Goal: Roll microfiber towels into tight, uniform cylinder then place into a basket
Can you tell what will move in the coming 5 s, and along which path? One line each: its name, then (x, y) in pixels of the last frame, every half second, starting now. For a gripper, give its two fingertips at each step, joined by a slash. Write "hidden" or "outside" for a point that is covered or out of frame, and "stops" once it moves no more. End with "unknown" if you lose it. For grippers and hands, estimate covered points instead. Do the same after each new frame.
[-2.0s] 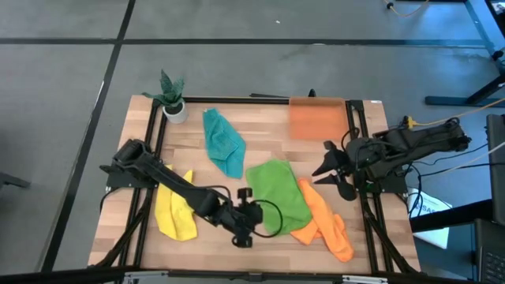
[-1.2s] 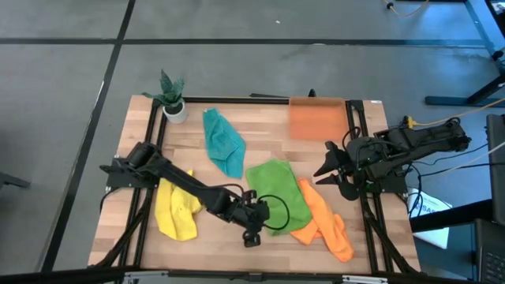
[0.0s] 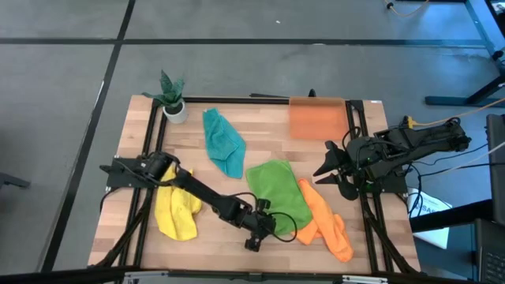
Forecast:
green microfiber towel: (278, 197) (278, 197) (276, 198) (269, 200) (268, 202) stops
robot's left gripper: (270, 226)/(269, 232) (270, 227)/(268, 232) (266, 231)/(266, 231) (256, 227)/(256, 227) (253, 228)/(253, 228) stops
robot's right gripper: (316, 184)/(314, 177) (316, 184)/(314, 177) (318, 187)/(315, 181) (318, 196)/(315, 189) (315, 212)/(312, 206) (309, 227)/(305, 221) (307, 232)/(303, 227) (305, 232)/(298, 223) (299, 239)/(291, 231) (296, 231)/(289, 223) (298, 229)/(291, 222)

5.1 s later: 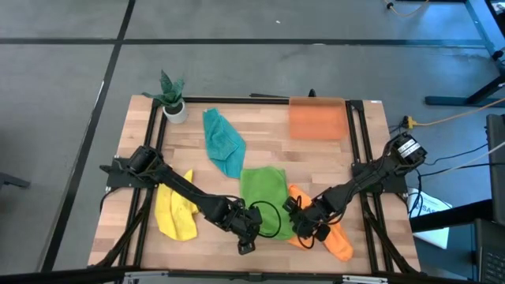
robot's left gripper: (252, 230)/(252, 230) (253, 231)/(253, 231) (252, 232)/(252, 232) (249, 231)/(249, 231) (249, 229)/(249, 229) (244, 230)/(244, 230) (240, 232)/(240, 232) (238, 225)/(238, 225) stops
robot's right gripper: (298, 229)/(291, 222) (294, 232)/(287, 225) (292, 229)/(290, 227) (295, 230)/(295, 230) (294, 230)/(294, 230) (291, 226)/(291, 226) (289, 226)/(289, 225) (288, 222)/(288, 222) stops

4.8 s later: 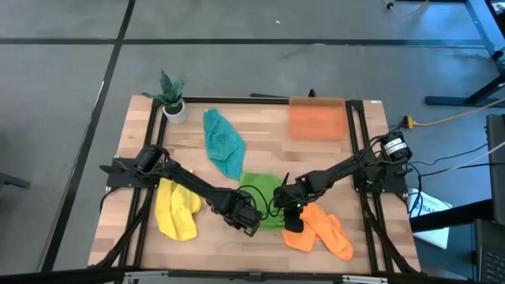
robot's left gripper: (238, 224)/(238, 224) (240, 220)/(240, 220) (239, 218)/(242, 220) (239, 217)/(242, 219) (241, 211)/(244, 213) (238, 216)/(241, 218) (238, 215)/(241, 218) (239, 215)/(242, 218) (246, 218)/(248, 221) (244, 222)/(245, 227) (242, 230)/(242, 234)
robot's right gripper: (286, 223)/(286, 221) (286, 223)/(286, 222) (285, 222)/(286, 221) (285, 222)/(286, 221) (285, 222)/(286, 221) (284, 220)/(285, 219) (284, 221)/(285, 220) (283, 222)/(285, 218) (280, 215)/(282, 211) (279, 213)/(281, 209) (292, 232)/(288, 226)

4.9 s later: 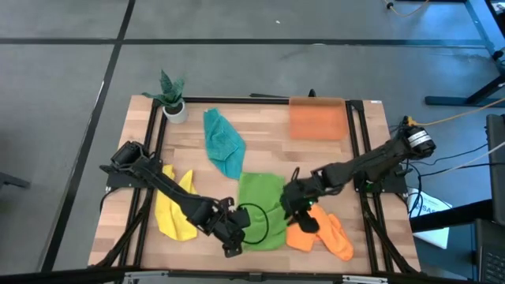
robot's left gripper: (242, 228)/(242, 232) (240, 244)/(240, 248) (241, 244)/(240, 248) (243, 242)/(242, 246) (245, 245)/(244, 249) (243, 245)/(242, 249) (244, 244)/(243, 249) (245, 242)/(244, 246) (245, 241)/(244, 246) (244, 242)/(244, 247) (237, 243)/(237, 248)
robot's right gripper: (288, 227)/(286, 221) (295, 238)/(292, 233) (294, 238)/(291, 232) (292, 239)/(288, 233) (292, 239)/(288, 234) (293, 242)/(289, 235) (288, 231)/(283, 223) (290, 229)/(284, 222) (287, 223)/(285, 221) (285, 227)/(285, 227) (286, 241)/(286, 241)

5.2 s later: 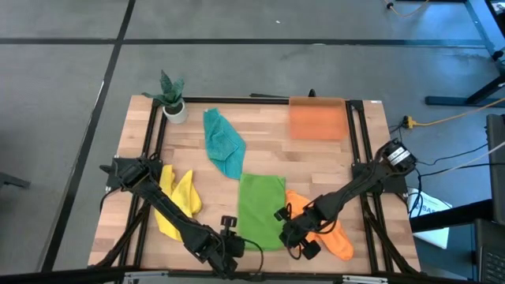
robot's left gripper: (237, 242)/(237, 246) (237, 242)/(236, 246) (238, 241)/(237, 245) (241, 241)/(238, 245) (243, 240)/(241, 243) (241, 243)/(240, 244) (235, 248)/(235, 248) (229, 252)/(229, 252) (234, 255)/(234, 255) (239, 249)/(239, 251) (242, 247)/(240, 253)

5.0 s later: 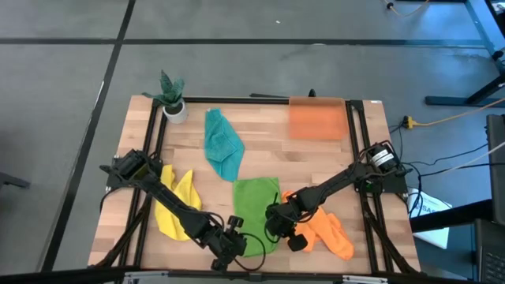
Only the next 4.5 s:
robot's left gripper: (242, 247)/(240, 253) (243, 250)/(240, 256) (244, 249)/(241, 254) (243, 248)/(240, 253) (242, 250)/(239, 255) (240, 251)/(239, 253) (240, 250)/(240, 250) (242, 258)/(242, 258) (245, 255)/(245, 255) (246, 245)/(246, 245)

